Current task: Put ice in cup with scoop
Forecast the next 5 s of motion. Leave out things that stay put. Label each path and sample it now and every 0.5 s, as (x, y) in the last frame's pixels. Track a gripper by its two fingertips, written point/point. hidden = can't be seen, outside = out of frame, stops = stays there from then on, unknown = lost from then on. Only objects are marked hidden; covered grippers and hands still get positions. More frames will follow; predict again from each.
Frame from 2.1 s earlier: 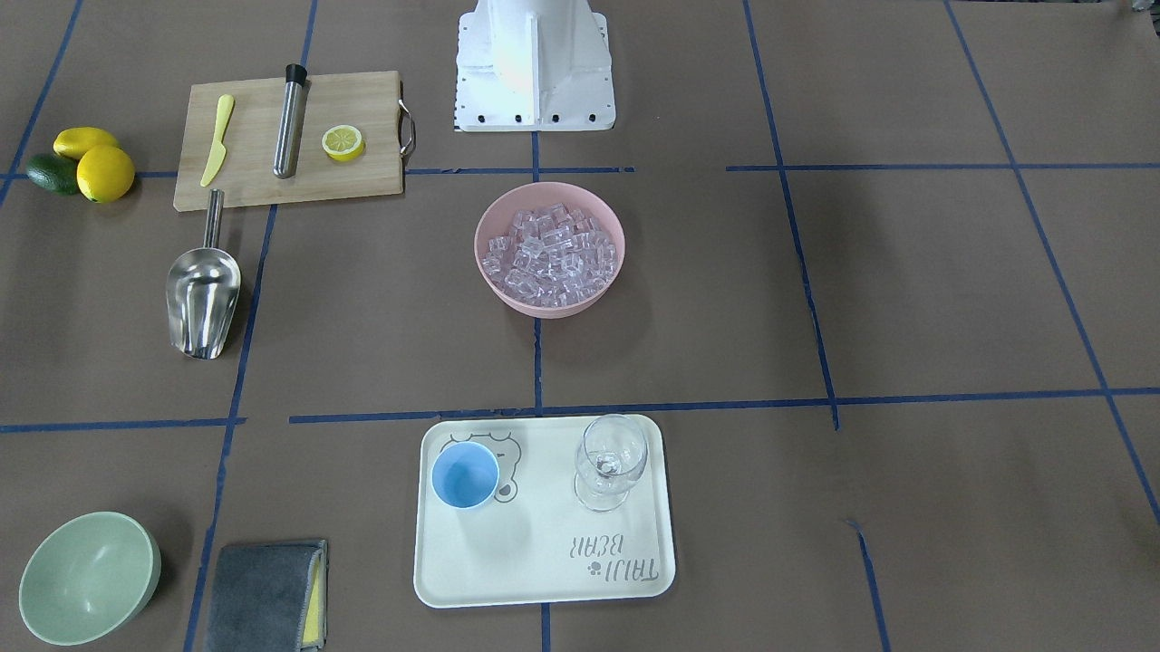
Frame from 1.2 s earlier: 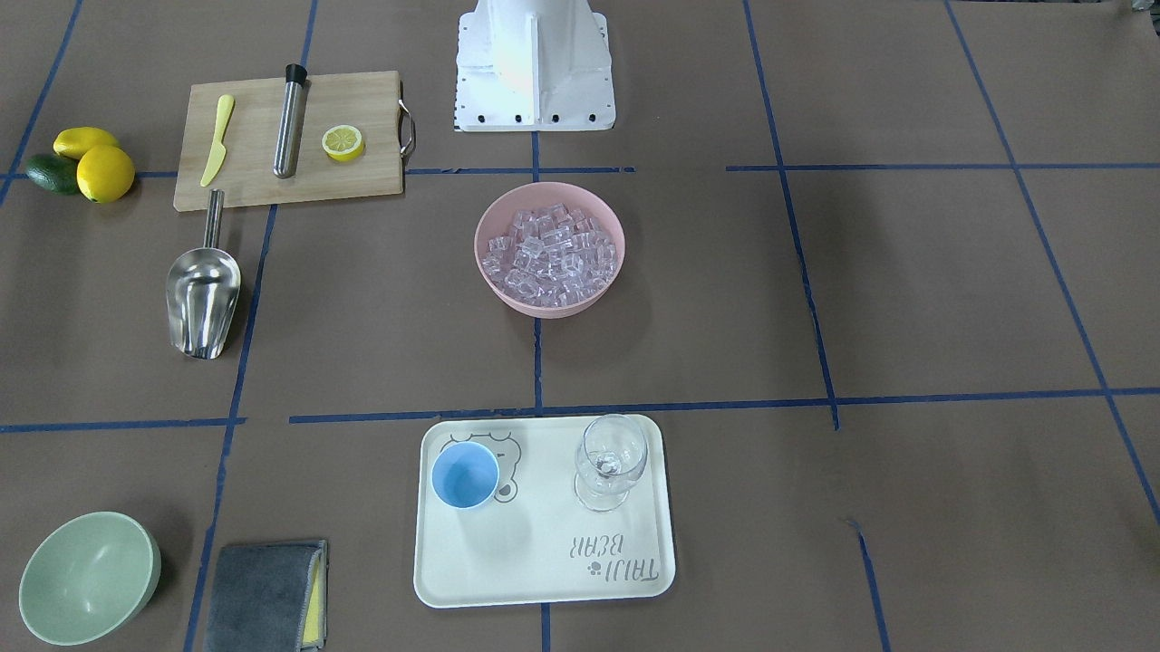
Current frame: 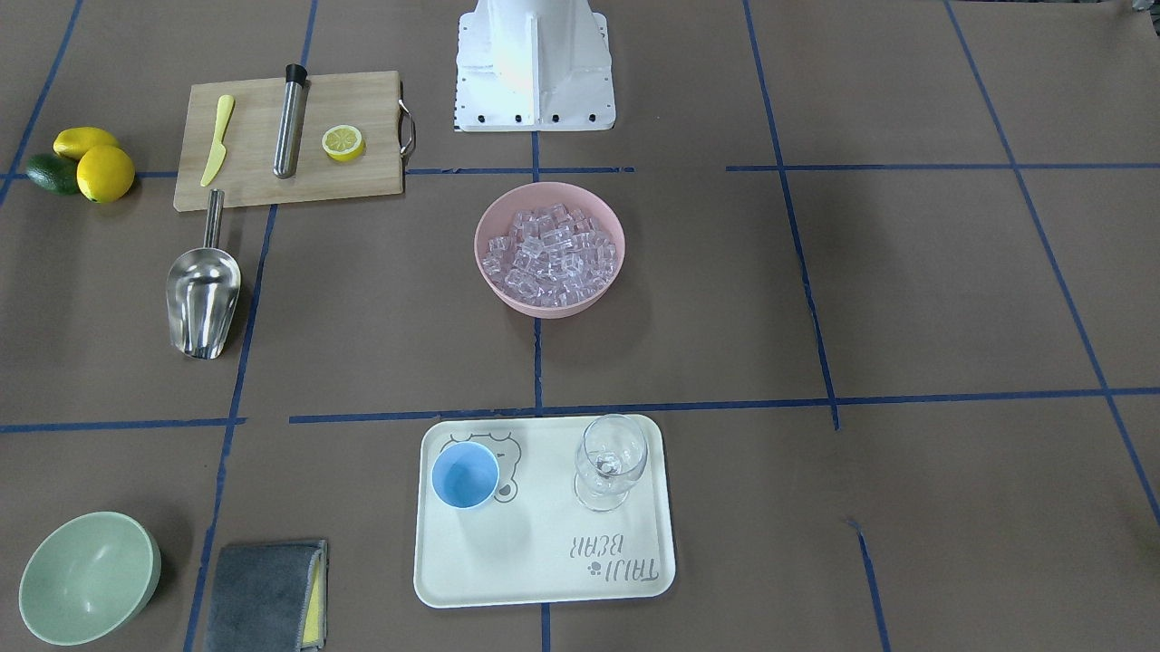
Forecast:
robot's left gripper: outside/(1155, 280) outside outside/(1112, 320) (979, 357)/(928, 299) (833, 333)/(804, 273) (712, 318)/(693, 262) (629, 287)/(618, 234) (609, 289)/(600, 238) stops
robot's right gripper: outside outside outside outside outside (62, 286)/outside (101, 271)/(26, 285) (142, 254)/(70, 262) (207, 234)/(138, 237) (237, 220)/(175, 222) (243, 223)/(189, 224)

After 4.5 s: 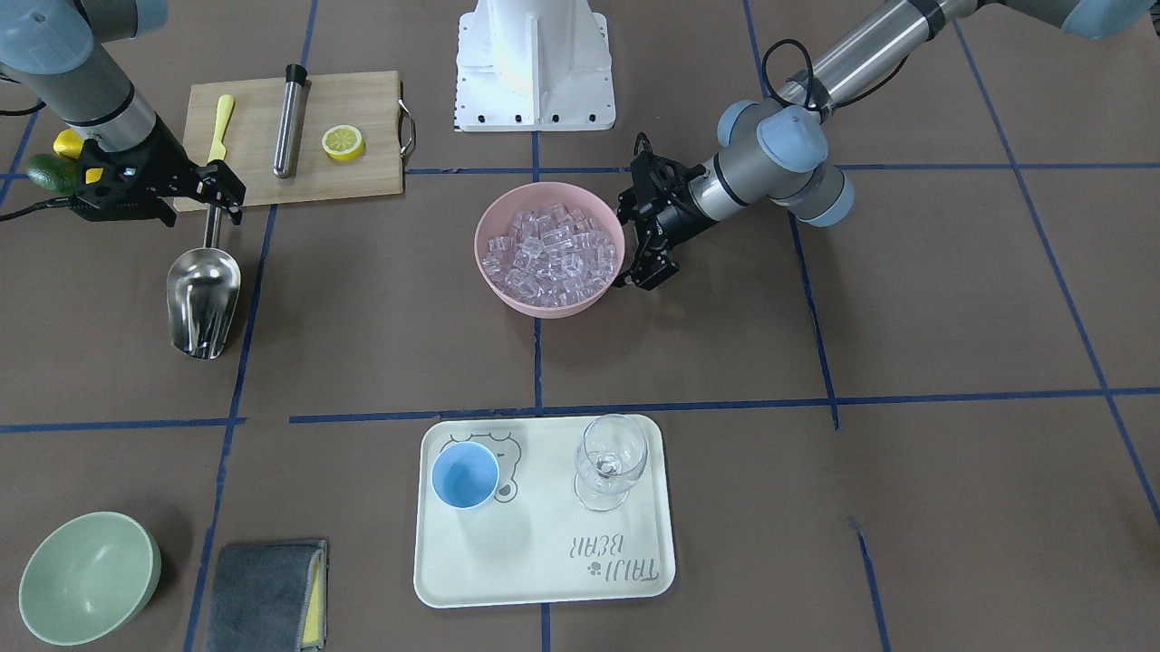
metal ice scoop: (205, 286) (205, 286) (205, 286) (220, 282) (238, 277) (257, 271) (290, 256) (350, 220) (409, 185) (436, 184) (463, 183)
robot's right gripper: (238, 220)/(176, 222) (243, 223)/(190, 224) (246, 221)/(199, 223) (230, 223)/(216, 224) (239, 217)/(224, 218) (242, 221)/(227, 228) (242, 218)/(230, 228) (298, 175)/(286, 186) (341, 130)/(330, 140) (386, 120)/(376, 129) (406, 117)/(396, 126)

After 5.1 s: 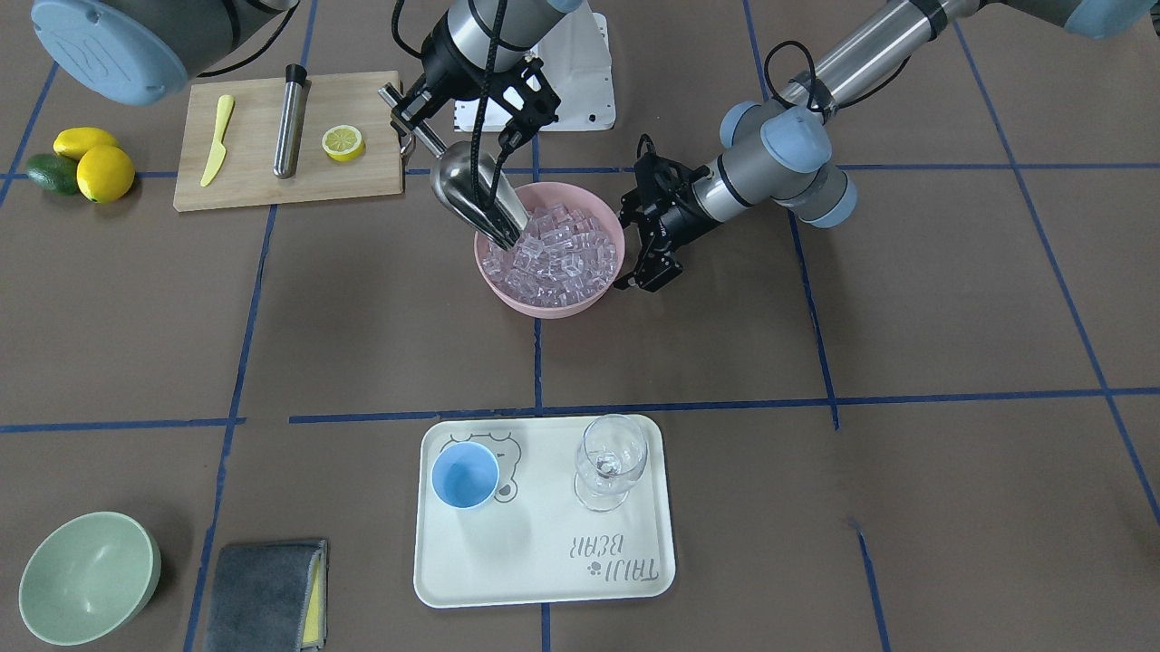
metal ice scoop: (468, 183) (472, 182) (476, 181) (485, 187) (499, 198) (509, 207) (517, 213) (524, 220) (520, 224) (514, 228) (508, 231)
robot's right gripper: (404, 115)/(395, 124) (405, 112)/(397, 121) (412, 115)/(404, 125) (431, 140)/(424, 150) (444, 154)/(437, 164) (456, 171)/(450, 181) (464, 185)/(458, 194) (467, 197)/(460, 206) (457, 199)/(451, 208) (451, 192)/(444, 201) (434, 197)/(425, 207)

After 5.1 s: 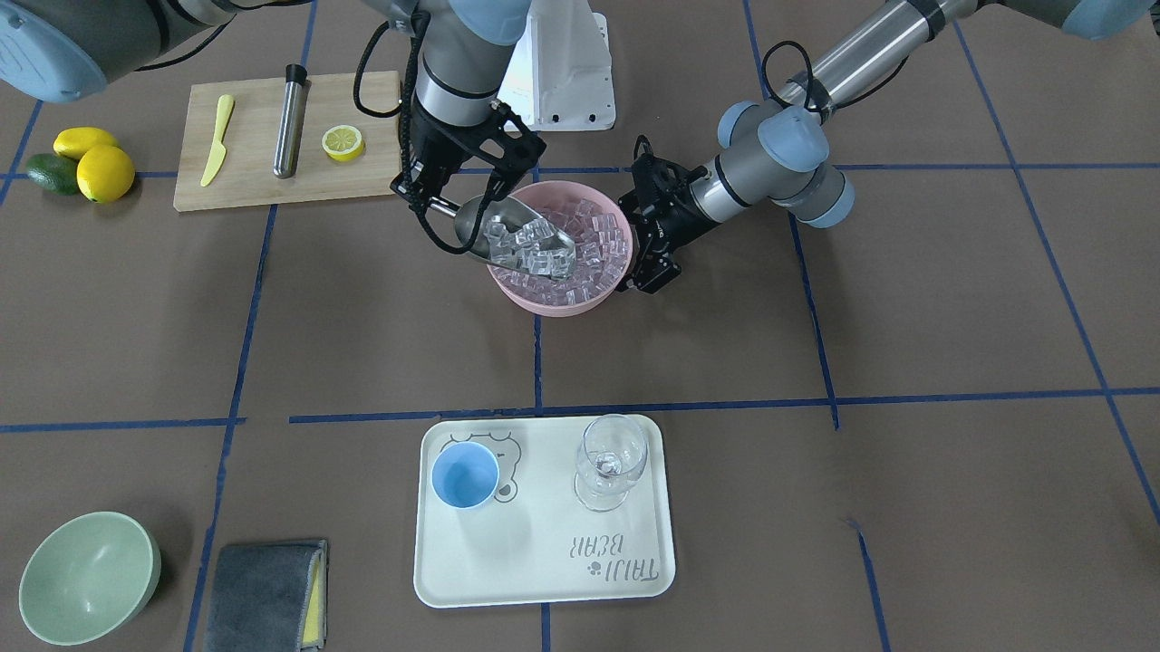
metal ice scoop: (507, 232) (465, 302) (422, 372) (394, 406) (378, 408) (363, 409) (364, 410) (366, 411) (366, 411) (354, 411) (294, 420)
portion of clear ice cubes: (538, 250) (499, 323) (459, 396) (435, 434) (425, 439) (416, 444) (442, 458) (468, 471) stops
robot's right gripper: (428, 200)/(418, 210) (380, 243)/(368, 254) (346, 317)/(332, 330) (311, 345)/(297, 357) (291, 337)/(276, 350) (280, 321)/(265, 334) (280, 319)/(264, 333) (279, 320)/(264, 333) (279, 320)/(264, 333) (280, 319)/(264, 333) (241, 319)/(220, 332)

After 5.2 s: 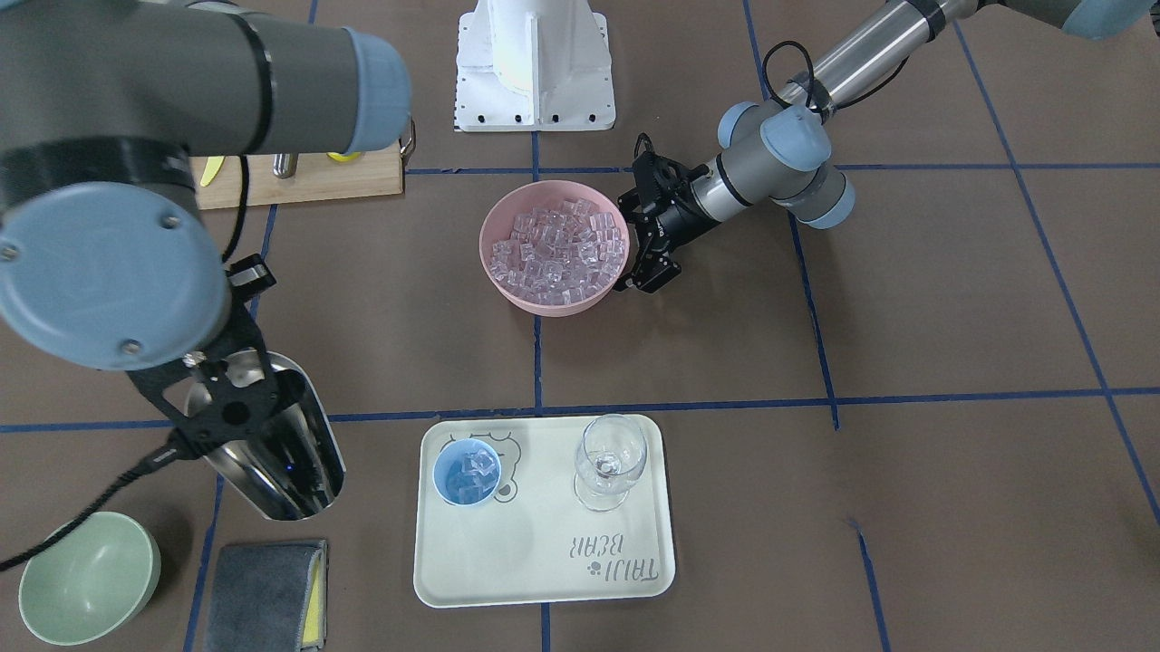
metal ice scoop: (268, 424) (177, 346) (92, 272) (116, 273) (147, 277) (173, 279) (195, 279) (205, 281) stops
robot's right gripper: (205, 307)/(183, 318) (133, 224)/(111, 229) (120, 185)/(101, 187) (154, 197)/(137, 197) (187, 209)/(171, 209) (213, 208)/(198, 207) (222, 210)/(207, 210) (229, 214)/(214, 214) (239, 215)/(203, 215) (240, 230)/(179, 229) (175, 264)/(97, 273)

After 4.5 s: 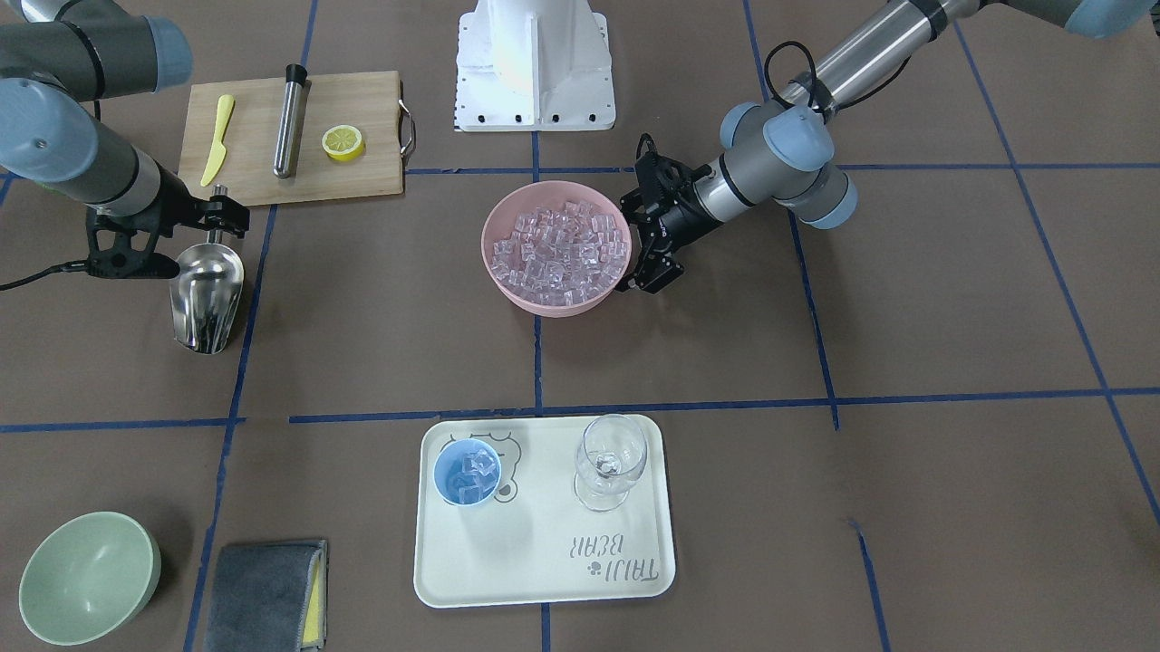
robot's left gripper: (610, 293)/(599, 243) (619, 300)/(607, 249) (657, 320)/(641, 268) (755, 359)/(727, 305) (978, 399)/(922, 348) outside/(1121, 348) outside outside outside outside outside
robot's right gripper: (239, 232)/(176, 231) (167, 266)/(88, 276) outside outside outside outside outside outside stops

